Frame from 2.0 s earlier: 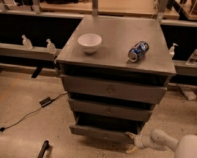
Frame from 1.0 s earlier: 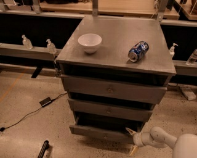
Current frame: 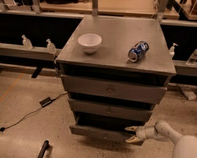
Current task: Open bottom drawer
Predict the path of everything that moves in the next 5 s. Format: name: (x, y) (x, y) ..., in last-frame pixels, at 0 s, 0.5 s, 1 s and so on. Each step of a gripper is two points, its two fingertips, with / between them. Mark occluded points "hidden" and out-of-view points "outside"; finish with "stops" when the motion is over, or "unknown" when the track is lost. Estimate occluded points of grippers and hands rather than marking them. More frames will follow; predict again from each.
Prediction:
white robot gripper with tan fingers: (125, 129)/(125, 141) (123, 131)/(124, 132) (123, 130)/(123, 132) (123, 130)/(123, 131) (123, 130)/(123, 131) (123, 130)/(123, 131) (123, 130)/(123, 131) (123, 130)/(123, 131) (123, 130)/(123, 132) (123, 129)/(123, 132) (124, 126)/(123, 135)

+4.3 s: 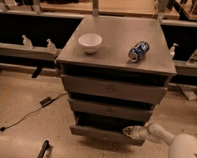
grey wooden drawer with small knob: (106, 127) (106, 129) (106, 130) (106, 131) (106, 131) (106, 131) (106, 131) (106, 131) stops
white robot gripper with tan fingers: (123, 130)/(123, 132) (123, 127)/(123, 134) (124, 124)/(123, 136) (124, 124)/(123, 137) (123, 129)/(123, 135) (122, 131)/(123, 133) (122, 132)/(122, 134) (122, 133)/(123, 135) (123, 135)/(123, 137) (123, 135)/(123, 137) (120, 132)/(120, 134)

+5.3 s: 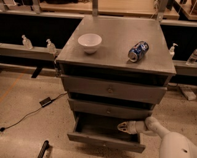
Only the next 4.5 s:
grey wooden drawer with small knob: (106, 132) (104, 132) (104, 131) (104, 132) (104, 133) (104, 133) (104, 136) (104, 137) stops
white robot gripper with tan fingers: (118, 126)/(118, 128) (115, 126)/(115, 128) (114, 130)/(114, 131) (115, 134)/(115, 136) (116, 136)/(116, 137) (117, 137)/(117, 138) (119, 140)/(119, 142) (120, 143)/(120, 145) (123, 143)/(123, 145) (125, 137)/(125, 139)

